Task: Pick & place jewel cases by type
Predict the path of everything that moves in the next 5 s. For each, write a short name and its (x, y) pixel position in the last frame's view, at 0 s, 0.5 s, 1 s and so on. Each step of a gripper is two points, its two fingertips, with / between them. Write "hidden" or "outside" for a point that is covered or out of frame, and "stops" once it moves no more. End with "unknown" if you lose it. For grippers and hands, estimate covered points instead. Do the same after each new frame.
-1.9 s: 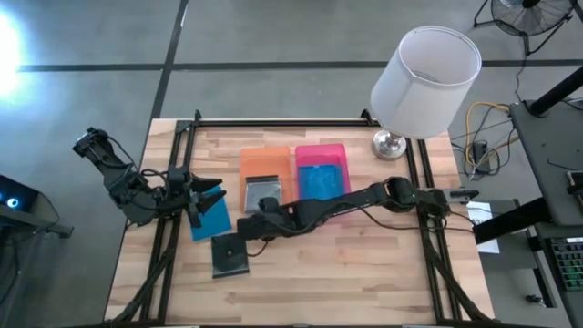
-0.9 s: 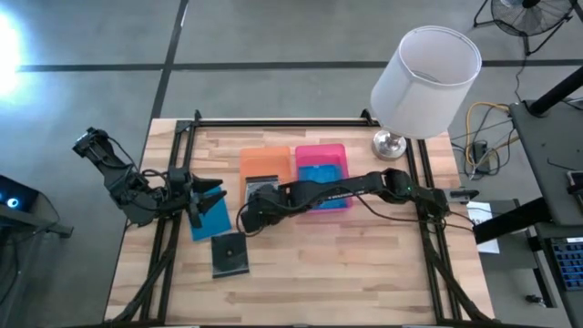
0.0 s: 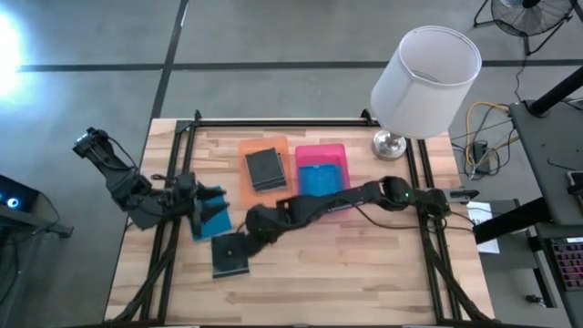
black jewel case: (230, 255) (230, 255) (236, 253) (273, 250) (316, 246) (317, 247) (314, 249) (308, 253) (302, 259) (296, 264) (296, 264)
robot's left gripper: (225, 191)/(228, 200) (206, 243)/(211, 252) (203, 257)/(207, 263) (246, 259)/(248, 266) (259, 254)/(262, 259) (283, 219)/(286, 223) (300, 218)/(303, 222) (286, 222)/(290, 227) (269, 223)/(273, 228) (268, 245)/(272, 248) (275, 259)/(279, 262)
robot's right gripper: (254, 241)/(254, 240) (261, 267)/(263, 265) (263, 268)/(265, 267) (283, 271)/(284, 269) (331, 277)/(331, 277) (331, 280)/(339, 281) (339, 251)/(350, 252) (330, 233)/(339, 233) (293, 241)/(300, 238) (313, 268)/(321, 269) (303, 279)/(312, 281)

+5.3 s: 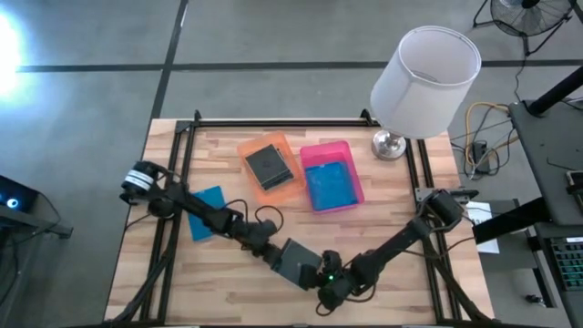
black jewel case: (297, 264) (293, 260) (289, 256) (288, 254) (289, 254) (291, 255) (295, 258) (302, 260) (298, 257) (292, 253) (292, 254)
robot's left gripper: (278, 259)/(282, 261) (289, 266)/(291, 267) (277, 259)/(281, 262) (262, 243)/(267, 245) (269, 250)/(273, 252) (272, 250)/(276, 252) (277, 254)/(280, 256) (288, 256)/(290, 257) (292, 257)/(293, 257) (289, 256)/(291, 256) (265, 240)/(269, 243)
robot's right gripper: (305, 278)/(315, 281) (311, 279)/(321, 281) (311, 280)/(320, 281) (298, 269)/(307, 270) (297, 261)/(306, 263) (300, 263)/(309, 266) (305, 271)/(314, 272) (306, 274)/(315, 274) stops

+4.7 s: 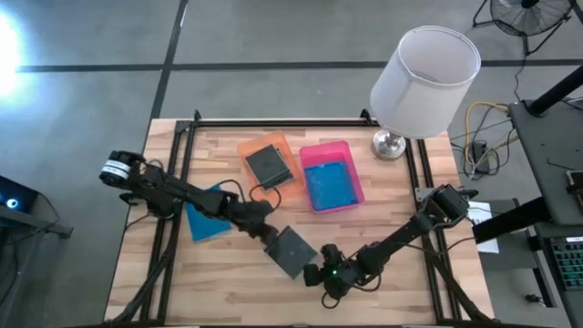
black jewel case: (291, 252) (292, 255) (294, 258) (301, 261) (311, 264) (311, 263) (307, 259) (311, 262) (311, 263) (312, 263) (317, 263)
robot's left gripper: (276, 240)/(280, 243) (267, 243)/(271, 246) (270, 257)/(274, 259) (276, 266)/(279, 268) (295, 264)/(296, 265) (303, 274)/(303, 275) (305, 275)/(303, 276) (314, 278)/(310, 278) (301, 285)/(298, 286) (299, 296)/(294, 300) (297, 271)/(293, 276)
robot's right gripper: (307, 276)/(315, 276) (306, 277)/(315, 275) (305, 276)/(314, 275) (308, 279)/(317, 277) (309, 281)/(317, 278) (309, 281)/(317, 277) (310, 284)/(318, 280) stops

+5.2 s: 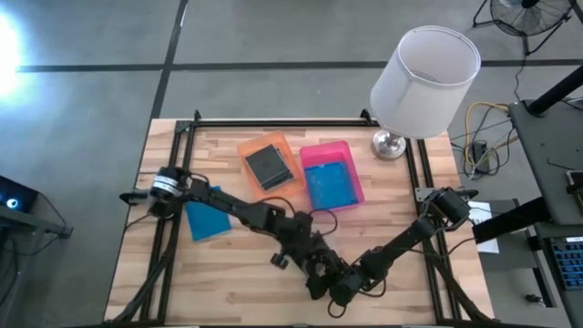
black jewel case: (319, 262) (320, 258) (317, 254) (315, 250) (317, 251) (320, 256) (324, 261) (324, 261) (323, 260) (324, 261) (329, 268)
robot's left gripper: (304, 249)/(301, 255) (306, 250)/(304, 256) (310, 233)/(310, 241) (302, 220)/(305, 228) (300, 225)/(304, 234) (306, 243)/(309, 250) (317, 254)/(318, 259) (320, 270)/(321, 276) (306, 237)/(311, 245) (310, 253)/(314, 260) (312, 263)/(316, 268)
robot's right gripper: (310, 288)/(317, 284) (310, 287)/(318, 283) (311, 287)/(318, 283) (312, 288)/(320, 285) (313, 287)/(321, 284) (315, 289)/(323, 285) (325, 299)/(333, 294) (325, 298)/(333, 293) (325, 297)/(333, 293) (325, 297)/(333, 293) (331, 305)/(338, 299)

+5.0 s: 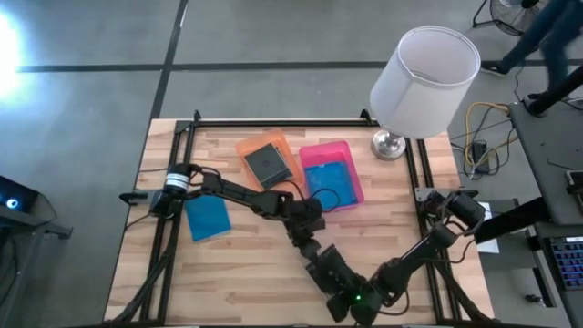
black jewel case: (329, 268) (334, 272) (335, 273) (329, 272) (314, 221) (268, 165) (269, 169) (264, 168) stops
robot's left gripper: (312, 263)/(316, 268) (323, 277)/(325, 281) (323, 272)/(326, 276) (317, 270)/(317, 270) (308, 234)/(308, 234) (266, 183)/(266, 183) (259, 175)/(259, 175) (252, 164)/(252, 164) (258, 152)/(259, 153) (246, 145)/(250, 152) (234, 131)/(240, 140)
robot's right gripper: (331, 305)/(338, 299) (332, 306)/(339, 300) (331, 305)/(338, 299) (331, 306)/(338, 300) (334, 302)/(341, 298) (332, 295)/(340, 292) (340, 291)/(347, 284) (343, 272)/(351, 268) (340, 268)/(348, 266) (338, 266)/(346, 264) (336, 264)/(344, 262)

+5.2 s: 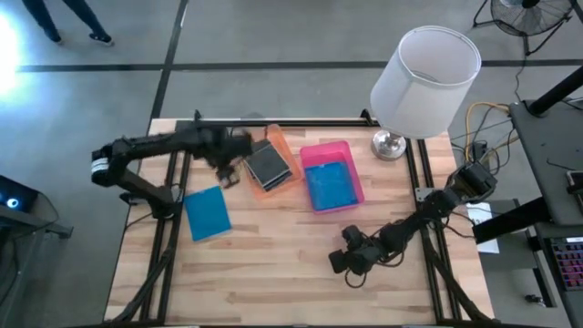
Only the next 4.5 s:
blue jewel case: (208, 213) (208, 213) (222, 218) (265, 237) (265, 237) (270, 243) (268, 249) (265, 248) (268, 247) (272, 246)
robot's left gripper: (224, 154)/(230, 164) (201, 202)/(202, 203) (220, 214)/(220, 215) (253, 205)/(253, 205) (239, 201)/(243, 205) (235, 226)/(238, 231) (243, 260)/(244, 265) (237, 242)/(240, 248) (240, 254)/(242, 259) (249, 258)/(251, 262)
robot's right gripper: (333, 260)/(341, 257) (326, 258)/(334, 254) (327, 260)/(334, 255) (327, 264)/(335, 259) (302, 274)/(312, 269) (277, 259)/(289, 264) (277, 252)/(289, 257) (278, 255)/(289, 259) stops

